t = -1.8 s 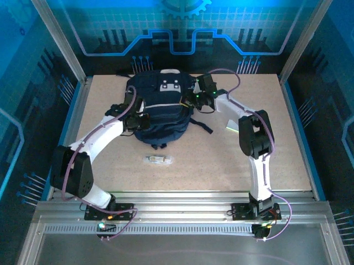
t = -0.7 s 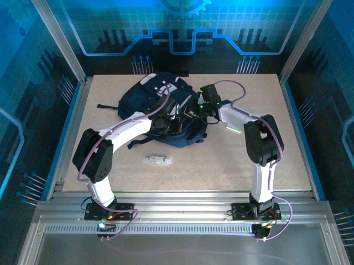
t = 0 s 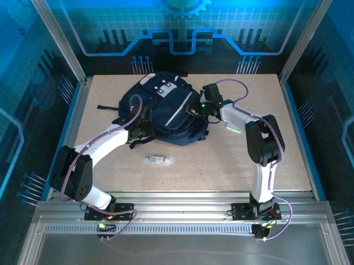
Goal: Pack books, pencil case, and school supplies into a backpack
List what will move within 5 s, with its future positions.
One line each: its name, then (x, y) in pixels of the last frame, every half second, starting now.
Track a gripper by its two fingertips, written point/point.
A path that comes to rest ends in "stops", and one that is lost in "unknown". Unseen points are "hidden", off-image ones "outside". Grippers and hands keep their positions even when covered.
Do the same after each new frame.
left gripper: (150, 127)/(150, 134) (164, 130)/(164, 137) (175, 129)/(175, 132) (179, 126)/(179, 128) (183, 123)/(183, 125) (180, 125)/(179, 128) (164, 126)/(163, 128) (158, 121)/(157, 126) (160, 114)/(161, 126) (166, 113)/(170, 126) (166, 116)/(170, 129)
right gripper: (186, 110)/(188, 109) (186, 109)/(187, 107) (182, 101)/(183, 99) (181, 99)/(183, 97) (181, 98)/(183, 96) (182, 99)/(183, 97) (184, 102)/(185, 100) (186, 100)/(185, 97) (204, 101)/(197, 92) (220, 101)/(212, 91) (218, 104)/(209, 95)

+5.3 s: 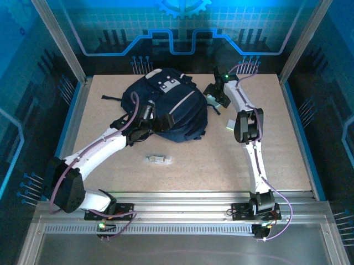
light blue notepad: (215, 100) (225, 107) (229, 109) (228, 108) (232, 103) (234, 108) (234, 109) (234, 108) (219, 107) (199, 107) (179, 110)
left gripper: (165, 118)/(170, 130) (166, 116)/(171, 129) (166, 116)/(171, 129) (171, 114)/(171, 127) (182, 118)/(177, 130) (185, 116)/(178, 127) (187, 116)/(181, 126) (187, 120)/(183, 126) (181, 113)/(180, 116) (177, 105)/(176, 107) (174, 102)/(174, 104)
right gripper: (217, 106)/(207, 97) (234, 113)/(216, 107) (240, 112)/(220, 108) (234, 112)/(222, 109) (232, 105)/(229, 99) (232, 113)/(231, 105) (232, 114)/(232, 106) (233, 114)/(233, 105) (218, 112)/(217, 104) (200, 111)/(198, 103) (186, 112)/(183, 103)

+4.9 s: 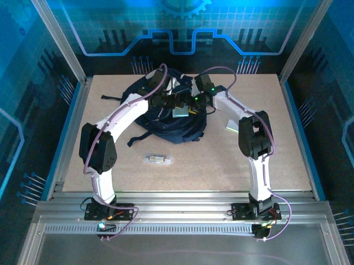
light blue notepad: (180, 110) (176, 110) (174, 109) (174, 111) stops
white notepad with green edge: (235, 126) (235, 126) (235, 126) (235, 126) (235, 126) (236, 126) (237, 126) (228, 120) (206, 112) (192, 112) (181, 111)
right gripper: (187, 112)/(184, 103) (183, 111)/(181, 103) (183, 109)/(179, 102) (216, 122)/(205, 113) (249, 136)/(231, 124) (247, 134)/(232, 125) (244, 132)/(232, 125) (230, 124)/(223, 119) (206, 115)/(204, 107) (194, 114)/(192, 107) (185, 113)/(184, 106)

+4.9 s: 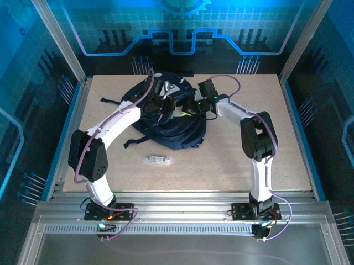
white notepad with green edge: (180, 112) (184, 111) (189, 111) (185, 105) (185, 103) stops
clear plastic pencil case: (158, 160) (158, 160) (158, 160) (158, 160) (158, 160) (158, 160) (158, 160) (158, 160) (168, 156) (181, 151) (193, 146)
right gripper: (184, 114)/(182, 107) (192, 112)/(190, 104) (201, 110)/(199, 102) (193, 109)/(192, 105) (191, 112)/(190, 109) (180, 148)/(175, 141) (166, 163)/(157, 154) (160, 164)/(156, 156) (169, 160)/(166, 153) (181, 155)/(178, 149) (192, 151)/(190, 145)

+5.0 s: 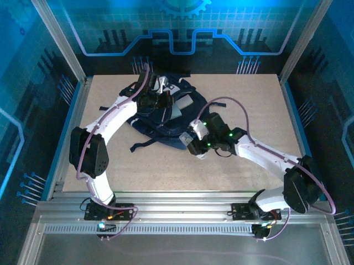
clear plastic pencil case: (193, 146) (193, 114) (184, 109) (178, 113) hidden hidden hidden hidden hidden hidden hidden
left gripper: (172, 100)/(172, 102) (172, 100)/(172, 102) (172, 99)/(172, 102) (173, 100)/(173, 102) (180, 99)/(181, 104) (186, 97)/(188, 107) (175, 104)/(179, 114) (154, 116)/(160, 124) (147, 124)/(150, 129) (146, 126)/(148, 128) (147, 123)/(148, 125)
right gripper: (192, 151)/(190, 145) (188, 116)/(188, 110) (179, 106)/(179, 100) (180, 113)/(180, 107) (187, 115)/(187, 108) (193, 117)/(194, 108) (184, 125)/(185, 117) (166, 138)/(166, 130) (156, 138)/(156, 135) (155, 138)/(155, 135) (161, 136)/(161, 134)

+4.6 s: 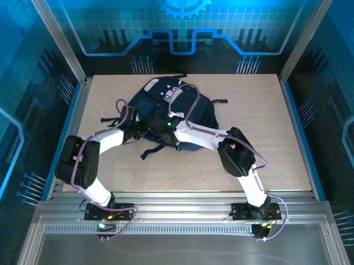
navy blue backpack: (173, 113) (171, 111) (169, 109) (169, 107) (170, 105) stops
left gripper: (147, 126)/(148, 128) (147, 122)/(149, 124) (148, 119)/(149, 121) (149, 115)/(150, 116) (151, 109)/(152, 111) (149, 111)/(148, 119) (146, 115)/(143, 131) (160, 114)/(159, 130) (161, 117)/(161, 129) (161, 117)/(161, 127) (161, 117)/(160, 125)
right gripper: (155, 137)/(155, 135) (162, 136)/(162, 134) (169, 135)/(169, 133) (176, 134)/(176, 132) (184, 133)/(184, 131) (179, 133)/(178, 131) (167, 134)/(166, 131) (179, 137)/(177, 134) (184, 130)/(182, 126) (178, 130)/(176, 126) (173, 130)/(172, 127)

